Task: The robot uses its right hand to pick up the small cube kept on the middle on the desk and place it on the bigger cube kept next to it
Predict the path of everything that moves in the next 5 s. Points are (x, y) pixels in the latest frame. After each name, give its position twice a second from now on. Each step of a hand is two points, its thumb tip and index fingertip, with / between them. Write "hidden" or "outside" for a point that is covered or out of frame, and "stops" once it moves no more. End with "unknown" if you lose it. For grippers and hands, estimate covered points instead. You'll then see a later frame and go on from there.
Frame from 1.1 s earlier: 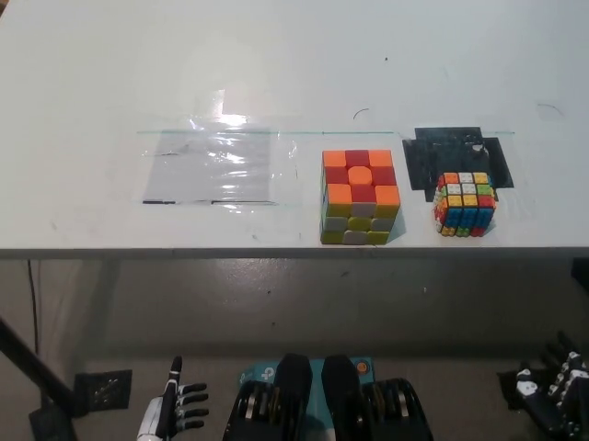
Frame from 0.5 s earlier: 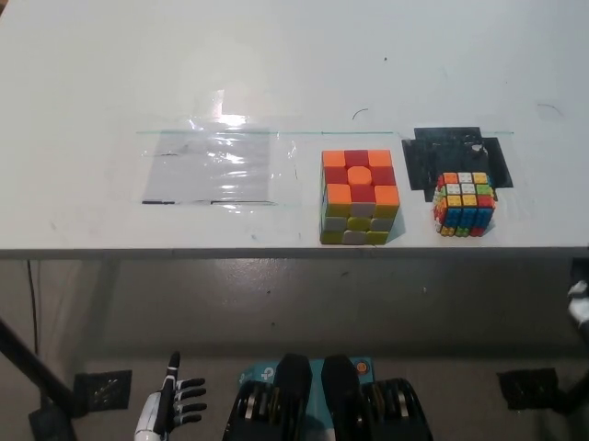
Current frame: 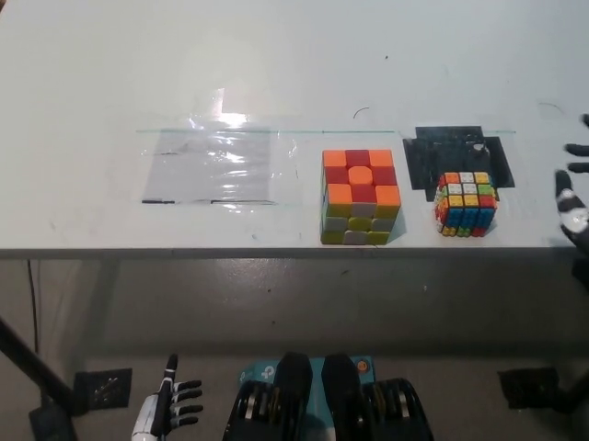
small multicolored puzzle cube: (466, 204) (466, 204) (466, 204) (466, 204) (465, 204) (458, 199) (447, 196) (438, 198) (442, 195) (450, 187) (440, 146)
left robot hand: (173, 356)/(201, 383) (172, 354)/(200, 384) (173, 353)/(201, 382) (173, 351)/(200, 379) (174, 344)/(200, 373) (175, 336)/(202, 366) (176, 330)/(202, 360) stops
right robot hand: (560, 172)/(583, 117) (476, 200)/(511, 115) (441, 255)/(463, 156) (429, 240)/(436, 141) (433, 242)/(438, 149) (425, 233)/(436, 151) (408, 218)/(420, 160) (400, 217)/(405, 183) (404, 211)/(412, 181) (411, 202)/(424, 175) (398, 160)/(412, 132)

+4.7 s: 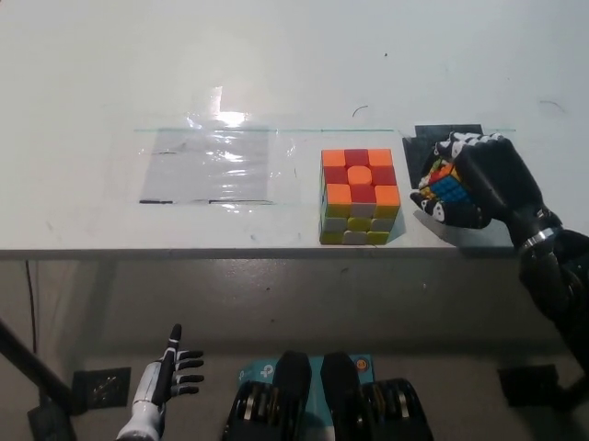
small multicolored puzzle cube: (451, 181) (433, 122) (399, 96) (367, 124) (367, 156) (365, 165) (360, 164) stops
right robot hand: (410, 195)/(424, 168) (390, 137)/(404, 108) (356, 111)/(369, 81) (324, 138)/(338, 112) (325, 169)/(340, 146) (324, 179)/(337, 153) (320, 186)/(324, 120) (323, 192)/(325, 101) (327, 192)/(330, 98) (318, 194)/(321, 88) (317, 209)/(324, 87)

